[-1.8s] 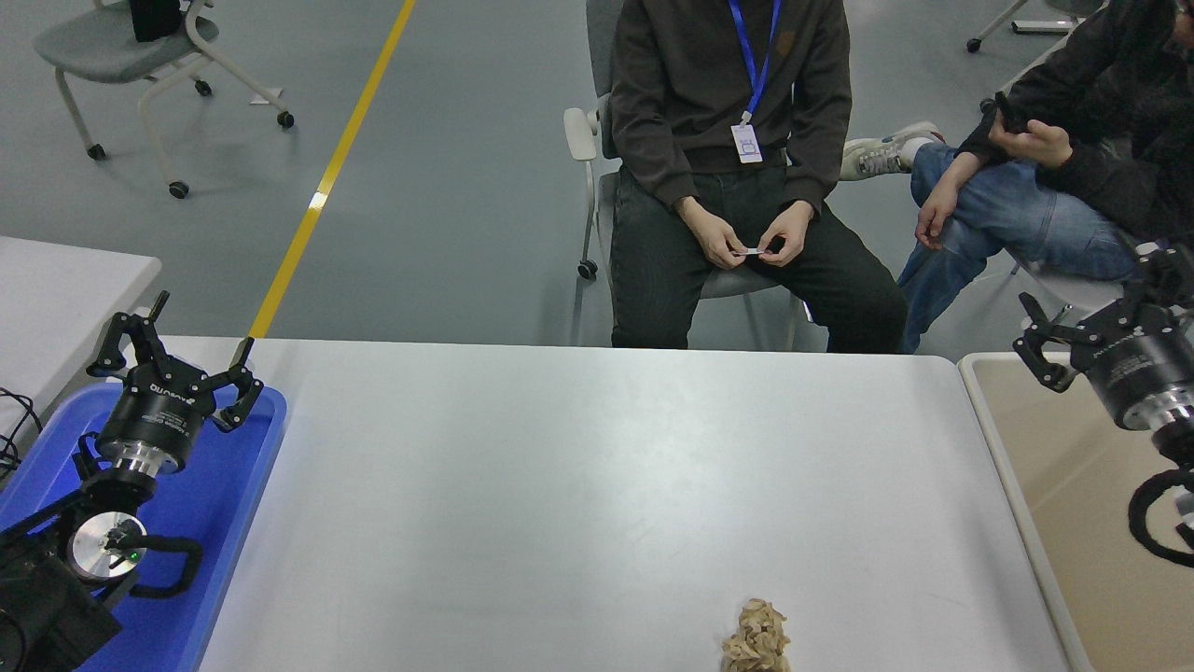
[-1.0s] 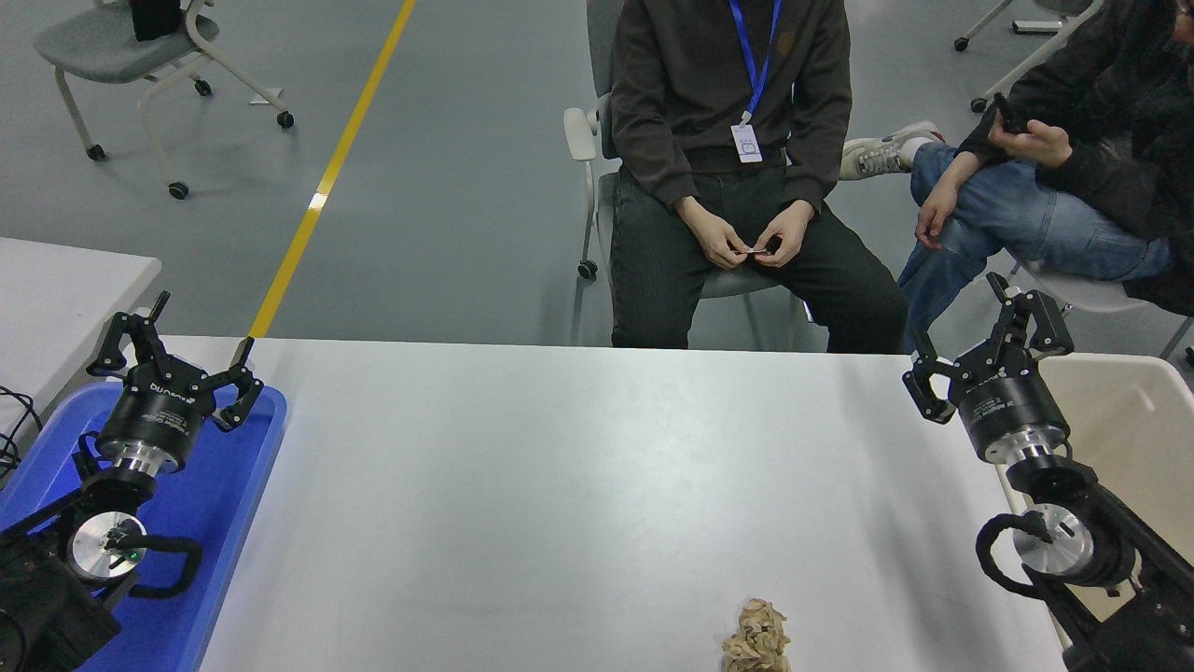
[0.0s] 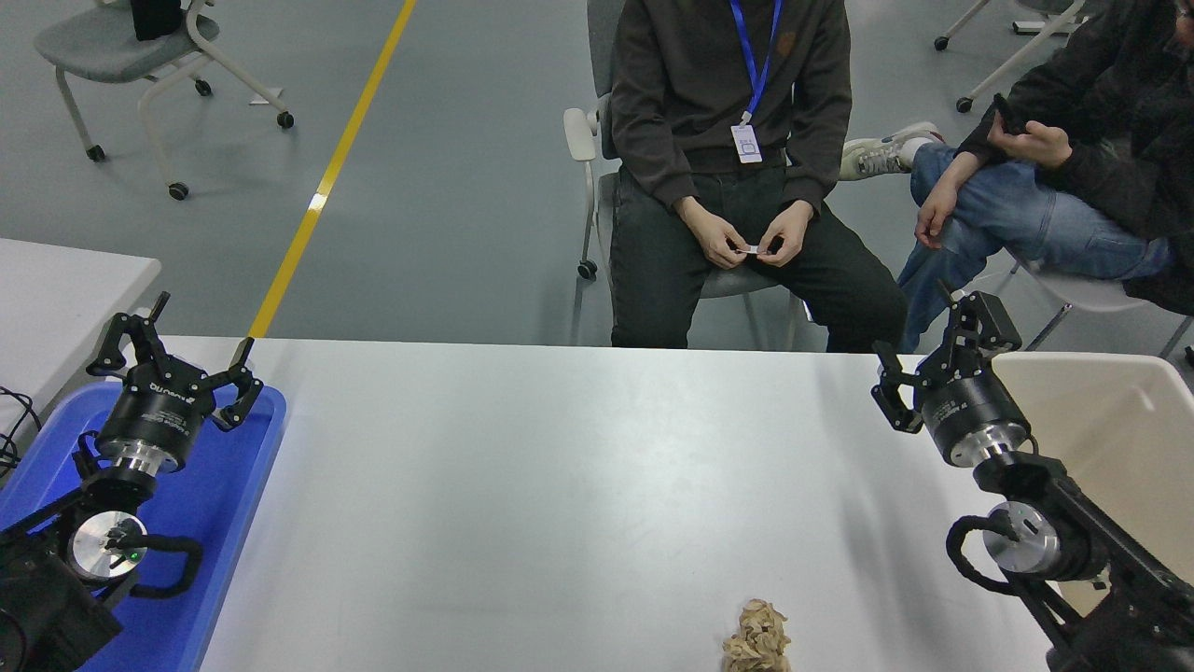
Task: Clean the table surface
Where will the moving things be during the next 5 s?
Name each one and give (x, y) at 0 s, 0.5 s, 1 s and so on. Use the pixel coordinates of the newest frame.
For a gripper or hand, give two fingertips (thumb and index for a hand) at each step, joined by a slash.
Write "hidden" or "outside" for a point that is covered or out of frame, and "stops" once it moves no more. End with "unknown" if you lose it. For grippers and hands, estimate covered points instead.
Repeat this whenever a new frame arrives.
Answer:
left hand of person with lanyard: (748, 246)/(743, 258) (687, 196)/(696, 212) (540, 72)/(531, 81) (516, 95)/(494, 109) (562, 125)/(535, 151) (491, 11)/(469, 35) (548, 144)/(526, 166) (608, 87)/(609, 97) outside outside outside
right hand of person with lanyard: (759, 246)/(761, 258) (761, 248)/(764, 259) (740, 246)/(744, 257) (697, 239)/(699, 250) (662, 234)/(662, 246) (674, 236)/(676, 248) (676, 233)/(675, 245) (675, 231)/(673, 245) (686, 235)/(685, 248) (706, 237)/(704, 248) (725, 237)/(723, 248)
robot's right gripper: (939, 279)/(883, 336) (890, 328)/(877, 399) (893, 405)/(923, 467) (911, 459)/(953, 522) (876, 509)/(937, 546) (811, 564)/(882, 577) (793, 611)/(870, 616) (733, 616)/(809, 632) (719, 628)/(793, 641) (709, 642)/(783, 654) (703, 640)/(772, 649)

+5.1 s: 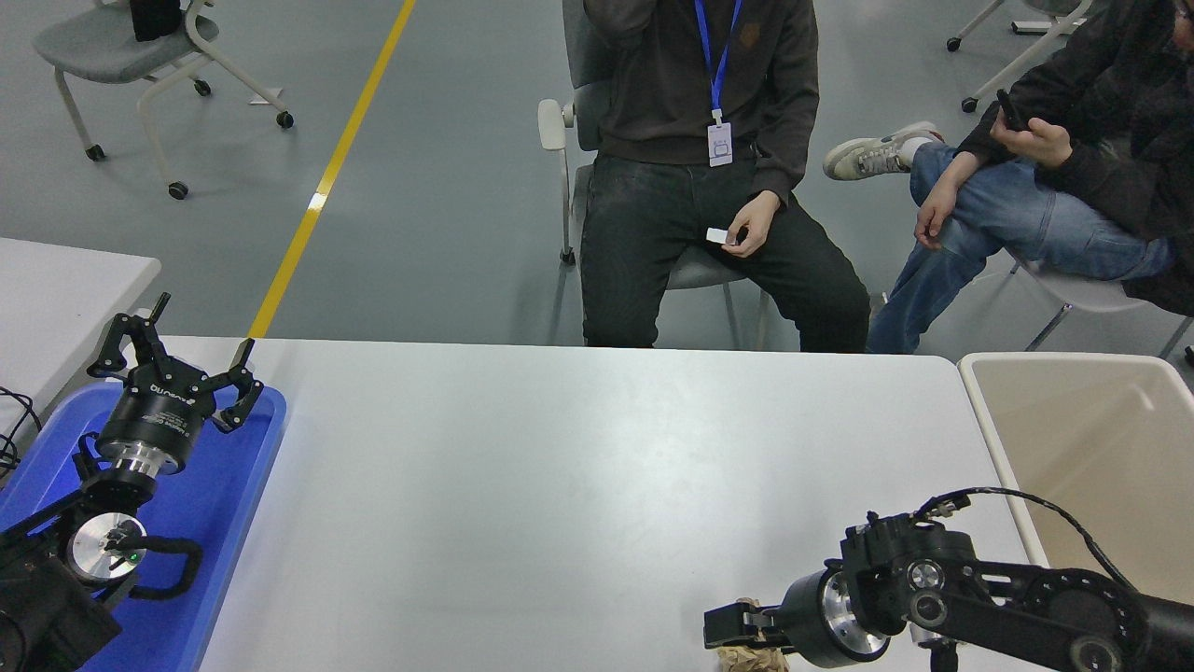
crumpled brown paper ball: (752, 640) (741, 644) (739, 646) (721, 647) (728, 623) (760, 561) (821, 485) (896, 429) (1006, 392) (1122, 350) (1176, 358)
left hand of person in jeans: (935, 233)/(927, 246) (935, 233)/(927, 246) (935, 233)/(927, 246) (984, 141)/(970, 158) (1004, 102)/(988, 122) (1016, 90)/(995, 97) (1021, 92)/(1003, 103) (1023, 94)/(1004, 109) (1023, 93)/(1001, 110) (1024, 93)/(1004, 110) (1024, 90)/(1007, 96)
robot's right gripper: (701, 639)/(768, 648) (701, 656)/(765, 658) (721, 662)/(756, 660) (712, 670)/(712, 670) (718, 637)/(718, 637) (756, 559)/(756, 559) (814, 483)/(814, 483) (895, 420)/(895, 420) (997, 391)/(997, 391) (1121, 345)/(1121, 345) (1187, 354)/(1187, 354)

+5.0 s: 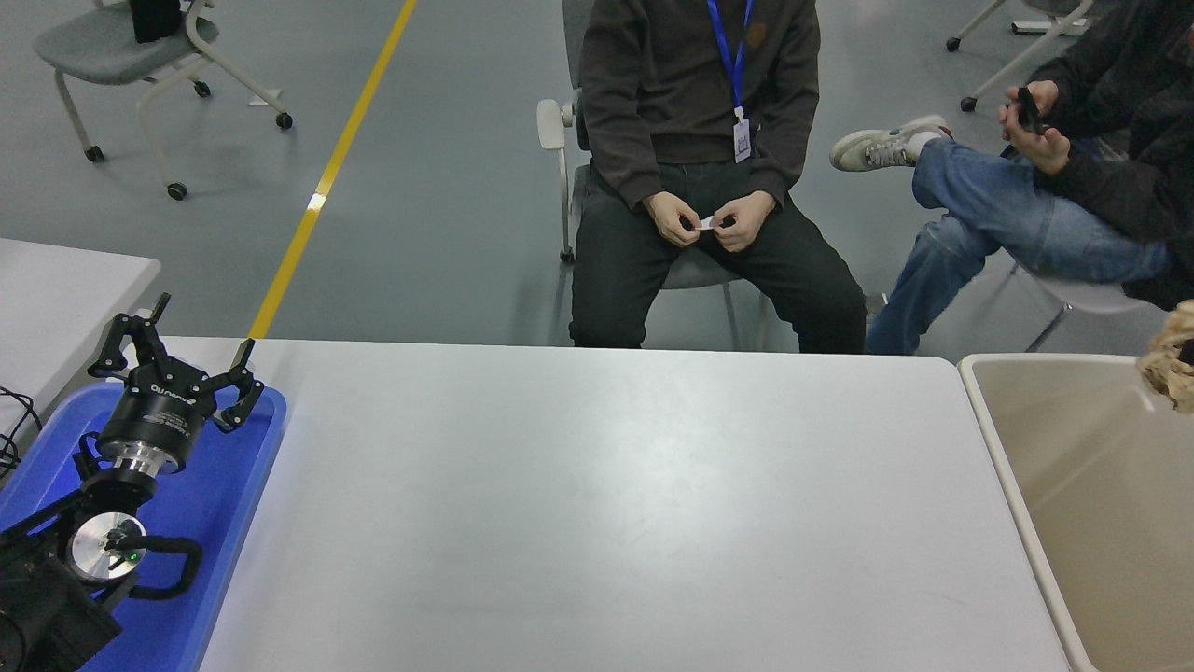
crumpled brown paper ball: (1177, 358) (1185, 405) (1178, 442) (1168, 473) (1163, 476) (1165, 476) hidden hidden hidden hidden hidden
left hand of person in jeans: (1024, 90)/(1007, 95) (1024, 95)/(1006, 99) (1024, 98)/(1004, 101) (1014, 91)/(984, 109) (945, 180)/(929, 198) (922, 201)/(909, 221) (924, 207)/(911, 226) stops
right hand of person in jeans: (1047, 129)/(1009, 110) (1050, 127)/(1009, 114) (1048, 127)/(1007, 119) (1044, 127)/(1004, 123) (1020, 116)/(981, 120) (947, 153)/(920, 188) (946, 164)/(927, 189) stops
robot's right gripper: (1188, 355)/(1188, 355) outside (1192, 441)/(1192, 441) (1168, 472)/(1168, 472) (1156, 473)/(1156, 473) (1122, 457)/outside (1129, 458)/outside (1164, 429)/outside outside (1191, 309)/(1153, 376) (1070, 280)/(1004, 334)

